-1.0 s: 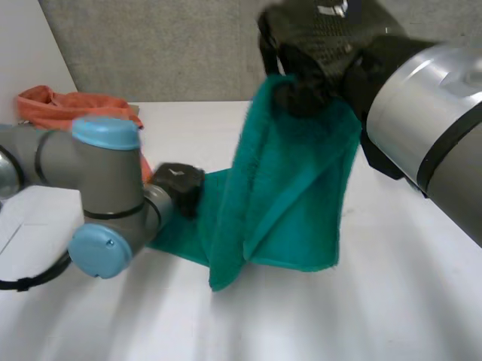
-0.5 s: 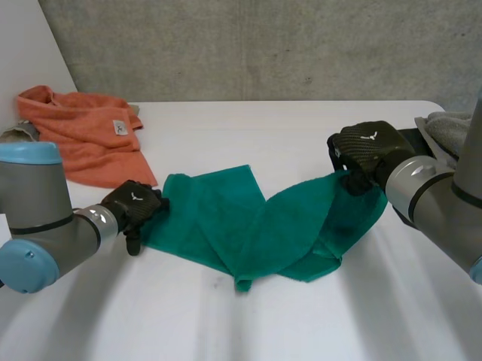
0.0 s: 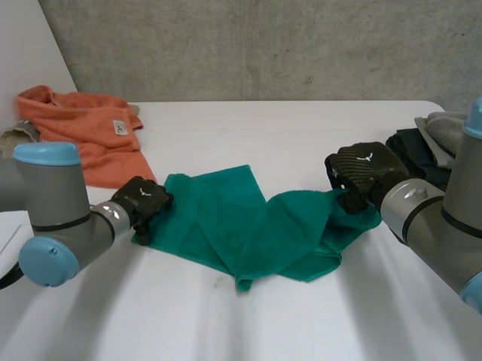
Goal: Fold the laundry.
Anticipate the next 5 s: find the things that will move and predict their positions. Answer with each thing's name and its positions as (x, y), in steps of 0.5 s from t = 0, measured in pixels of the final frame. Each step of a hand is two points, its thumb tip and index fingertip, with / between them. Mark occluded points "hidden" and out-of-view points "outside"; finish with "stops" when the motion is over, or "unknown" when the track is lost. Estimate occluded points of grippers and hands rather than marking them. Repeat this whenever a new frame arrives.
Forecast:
green towel: (255, 228) (255, 228) (260, 227) (264, 224) (251, 221) (238, 218) (230, 220) (232, 228) (234, 235) (236, 236) (238, 236)
left robot hand: (144, 241)/(169, 201) (147, 249)/(174, 206) (160, 217)/(171, 205) (117, 191)/(127, 179) (117, 178)/(124, 167) (117, 166)/(122, 156) (133, 177)/(136, 160) (172, 224)/(176, 188) (199, 262)/(206, 212) (183, 269)/(196, 219) (166, 275)/(185, 226)
right robot hand: (344, 202)/(337, 190) (346, 208)/(338, 196) (349, 210)/(340, 197) (386, 194)/(374, 183) (356, 199)/(344, 185) (326, 204)/(314, 186) (292, 206)/(282, 187) (255, 205)/(248, 187) (230, 206)/(225, 188) (256, 213)/(248, 193) (281, 220)/(272, 199)

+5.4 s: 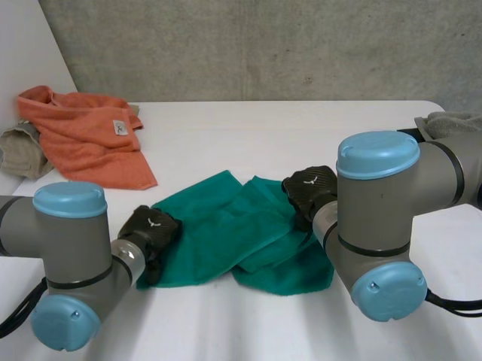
green towel: (240, 237) (247, 228) (249, 162) (248, 98) (255, 164) (249, 178) (239, 179) (234, 174) (230, 168) (258, 207) (258, 142)
left robot hand: (153, 281)/(177, 232) (142, 216)/(154, 184) (135, 177)/(141, 156) outside (125, 167)/(130, 150) (116, 154)/(121, 136) (105, 139)/(110, 119) (101, 137)/(106, 117) (100, 138)/(103, 119) (105, 197)/(116, 179) (108, 232)/(124, 215)
right robot hand: (301, 226)/(291, 203) (328, 205)/(317, 188) (343, 193)/(332, 179) outside (314, 215)/(301, 160) (333, 219)/(317, 173) (357, 224)/(337, 188) (361, 210)/(346, 184) (360, 191)/(352, 174) (403, 214)/(386, 200) (429, 227)/(407, 215)

